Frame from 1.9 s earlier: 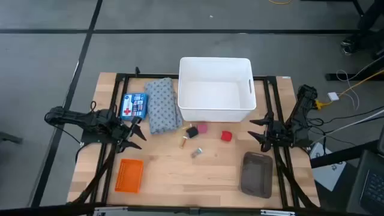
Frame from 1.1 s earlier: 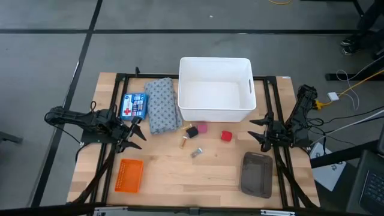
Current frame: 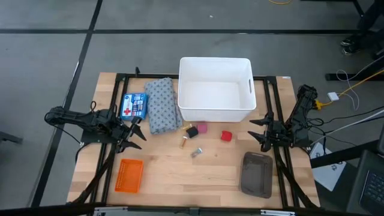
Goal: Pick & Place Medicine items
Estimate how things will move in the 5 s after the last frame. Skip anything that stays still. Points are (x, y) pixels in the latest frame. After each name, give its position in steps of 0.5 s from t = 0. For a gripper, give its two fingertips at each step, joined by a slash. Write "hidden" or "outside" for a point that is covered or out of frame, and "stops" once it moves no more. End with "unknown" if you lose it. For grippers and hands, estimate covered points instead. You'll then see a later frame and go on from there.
robot's left gripper: (147, 140)/(143, 148) (147, 140)/(143, 148) (147, 140)/(143, 148) (144, 136)/(141, 144) (145, 130)/(140, 139) (156, 119)/(155, 127) (173, 120)/(174, 129) (182, 122)/(187, 130) (182, 128)/(188, 134) (181, 131)/(188, 137) (181, 133)/(188, 138)

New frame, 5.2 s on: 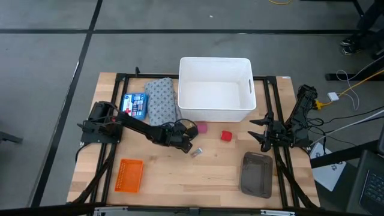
amber vial with white cap: hidden hidden hidden (178, 142) hidden hidden hidden hidden hidden (172, 160) (159, 163)
robot's left gripper: (181, 134)/(187, 139) (178, 137)/(185, 142) (172, 136)/(179, 140) (171, 140)/(179, 143) (170, 144)/(177, 147) (170, 142)/(177, 146) (173, 138)/(179, 141) (182, 141)/(185, 143) (194, 149)/(194, 153) (180, 159)/(179, 163) (158, 165)/(157, 169)

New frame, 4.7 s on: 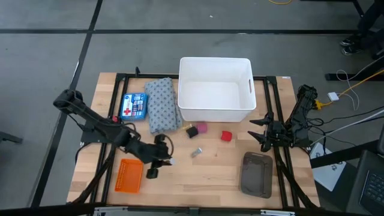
amber vial with white cap: (169, 161) (154, 164) (138, 167) (130, 169) (134, 172) stops
robot's left gripper: (171, 160)/(171, 165) (154, 166)/(154, 171) (133, 169)/(133, 173) (131, 167)/(133, 173) (144, 161)/(145, 171) (175, 143)/(177, 152) (191, 136)/(192, 145) (199, 134)/(201, 142) (197, 140)/(201, 147) (197, 144)/(201, 151) (198, 147)/(201, 153)

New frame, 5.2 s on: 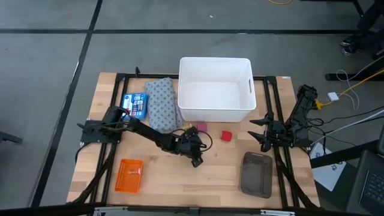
robot's left gripper: (197, 146)/(201, 153) (198, 148)/(199, 152) (199, 159)/(199, 162) (184, 164)/(184, 168) (161, 157)/(161, 161) (142, 165)/(143, 169) (132, 164)/(134, 167) (134, 160)/(138, 167) (156, 148)/(159, 157) (180, 133)/(180, 142) (187, 127)/(188, 135)

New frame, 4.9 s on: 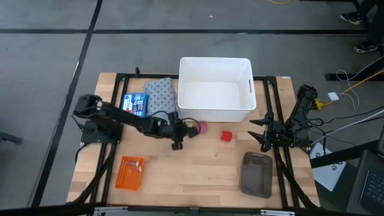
yellow vial with white cap: (187, 127) hidden hidden hidden hidden hidden (162, 151) (144, 162) (130, 167) (125, 168) hidden
black bandage roll: (192, 132) (192, 132) (192, 132) (193, 134) (195, 140) (198, 146) (201, 151) (200, 149) (198, 145) stops
robot's left gripper: (185, 127)/(186, 135) (185, 125)/(186, 133) (182, 126)/(184, 133) (182, 131)/(183, 135) (181, 140)/(182, 143) (175, 146)/(176, 149) (156, 153)/(157, 157) (136, 166)/(137, 170) (123, 171)/(124, 174) (119, 166)/(122, 172) (141, 157)/(143, 166)

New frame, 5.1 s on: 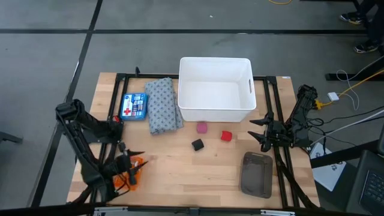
robot's left gripper: (144, 153)/(147, 162) (161, 150)/(163, 157) (184, 157)/(183, 164) (180, 153)/(179, 160) stops
robot's right gripper: (248, 131)/(250, 121) (248, 130)/(250, 121) (250, 121)/(252, 114) (248, 126)/(248, 122) (240, 133)/(241, 131) (235, 136)/(239, 135) (233, 135)/(237, 135) (231, 136)/(235, 136) (227, 138)/(231, 137) (223, 136)/(227, 135) (224, 133)/(224, 133)

